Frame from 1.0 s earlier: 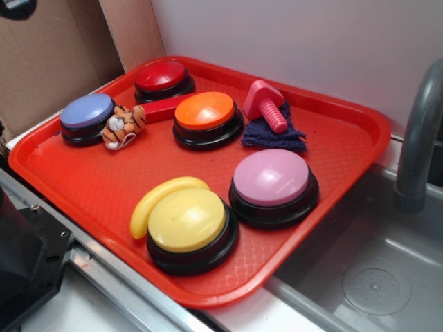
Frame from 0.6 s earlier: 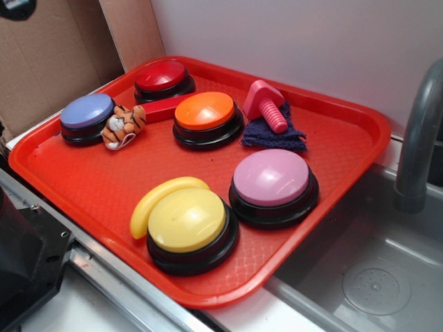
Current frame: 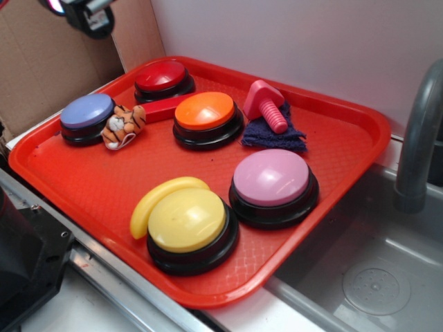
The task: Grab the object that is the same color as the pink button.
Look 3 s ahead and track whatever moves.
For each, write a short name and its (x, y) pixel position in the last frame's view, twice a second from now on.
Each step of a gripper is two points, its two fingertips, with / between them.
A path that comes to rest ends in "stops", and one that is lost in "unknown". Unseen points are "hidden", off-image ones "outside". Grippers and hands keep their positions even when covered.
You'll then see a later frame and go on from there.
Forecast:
pink toy bolt: (265, 104) (265, 104) (265, 104) (264, 105) (263, 105) (240, 92) (201, 53)
black robot gripper: (98, 34)/(60, 13) (186, 64)/(148, 40) (246, 92)/(211, 66) (271, 104)/(241, 81) (271, 107)/(248, 89) (247, 88)/(223, 73) (208, 46)/(183, 34)

